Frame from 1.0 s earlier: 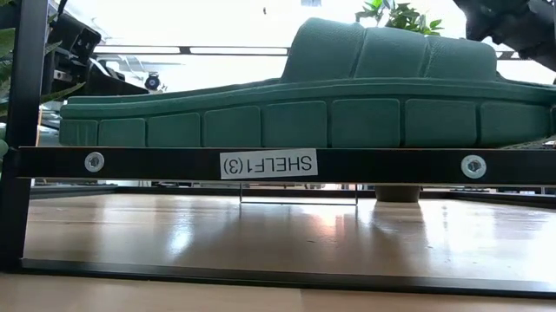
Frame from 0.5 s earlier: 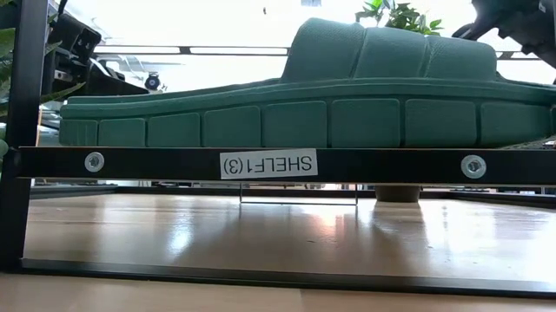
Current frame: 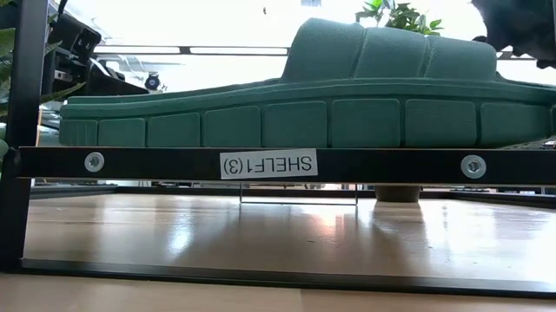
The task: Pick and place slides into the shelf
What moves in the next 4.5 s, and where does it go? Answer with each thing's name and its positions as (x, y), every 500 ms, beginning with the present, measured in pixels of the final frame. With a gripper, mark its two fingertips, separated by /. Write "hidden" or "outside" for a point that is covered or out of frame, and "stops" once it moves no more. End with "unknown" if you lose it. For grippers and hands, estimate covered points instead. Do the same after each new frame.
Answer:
robot's right gripper: outside (457, 36)/(457, 36) (442, 73)/(442, 73) stops

